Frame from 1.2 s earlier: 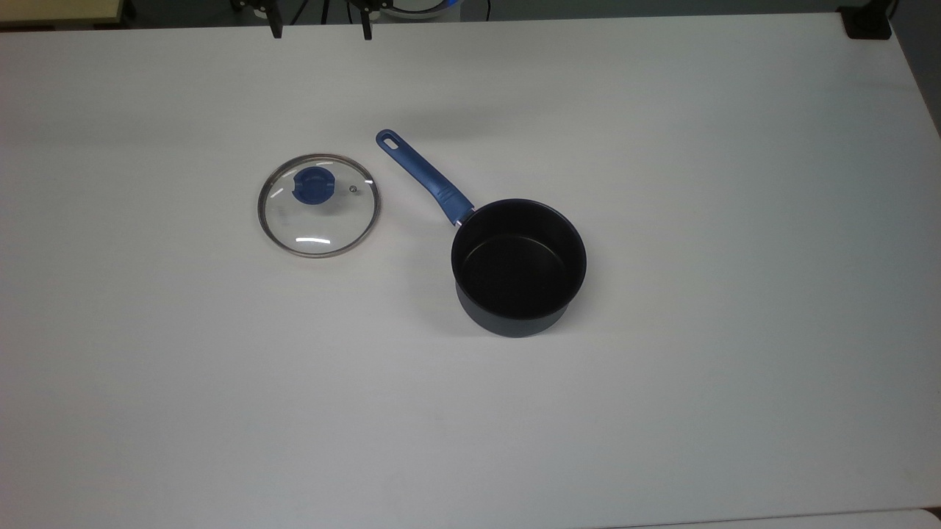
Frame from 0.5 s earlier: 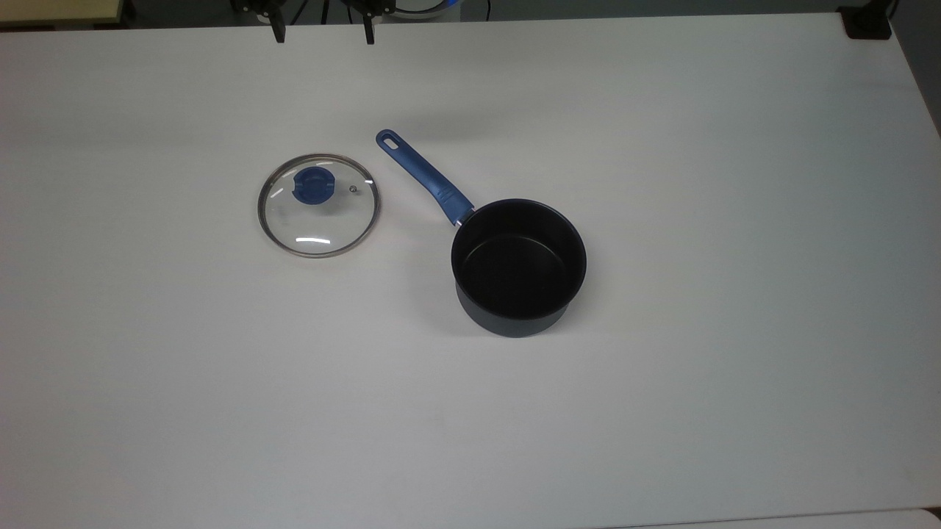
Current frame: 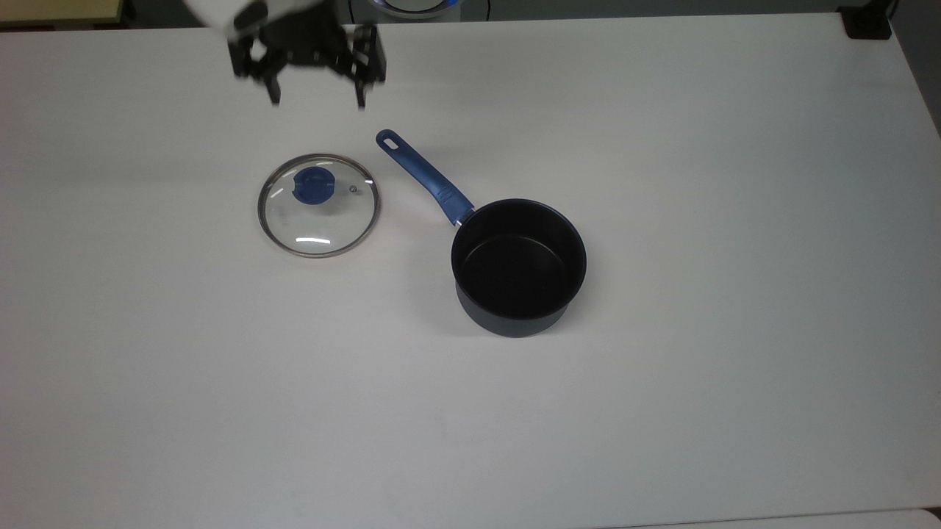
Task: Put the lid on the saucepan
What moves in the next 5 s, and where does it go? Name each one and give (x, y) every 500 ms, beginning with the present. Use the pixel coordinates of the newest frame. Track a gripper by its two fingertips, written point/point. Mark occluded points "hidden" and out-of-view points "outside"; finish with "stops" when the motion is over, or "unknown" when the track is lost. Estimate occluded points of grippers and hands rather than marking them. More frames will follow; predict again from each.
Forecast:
glass lid with blue knob: (319, 204) (319, 204) (319, 204) (319, 204) (318, 204) (308, 188) (287, 168) (342, 182) (449, 223) (487, 234) (502, 240)
gripper: (279, 101)/(357, 104) (261, 163)/(330, 167) (277, 181)/(337, 181) (285, 186)/(339, 185) (292, 188)/(333, 187) (285, 177)/(327, 177) (237, 132)/(283, 134) (312, 158)/(360, 162) (432, 200)/(478, 206) (469, 211)/(515, 217) (482, 216)/(527, 221)

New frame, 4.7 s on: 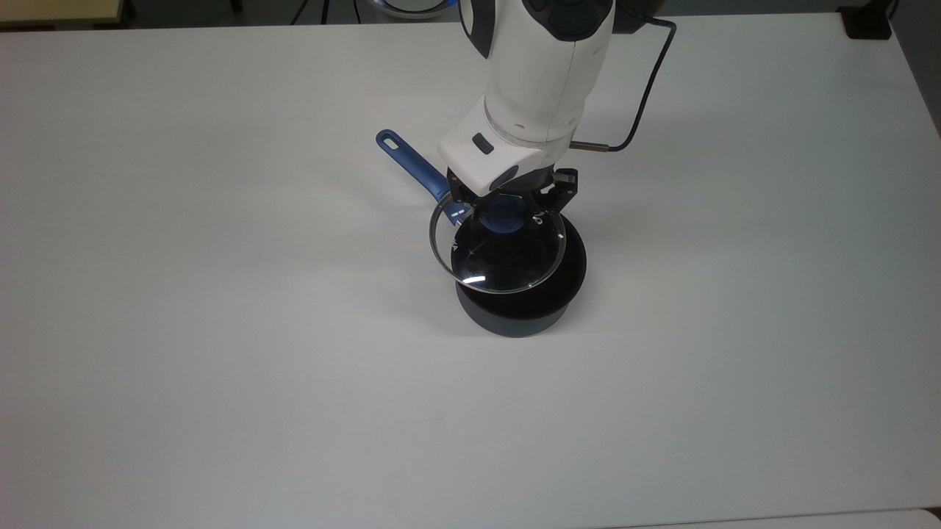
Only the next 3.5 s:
glass lid with blue knob: (498, 235) (504, 244) (510, 247) (514, 252) (518, 256) stops
gripper: (478, 212)/(524, 218) (484, 219)/(530, 225) (492, 224)/(537, 230) (494, 230)/(539, 236) (499, 232)/(546, 239) (503, 243)/(551, 253) (498, 237)/(559, 250) (414, 109)/(495, 115)

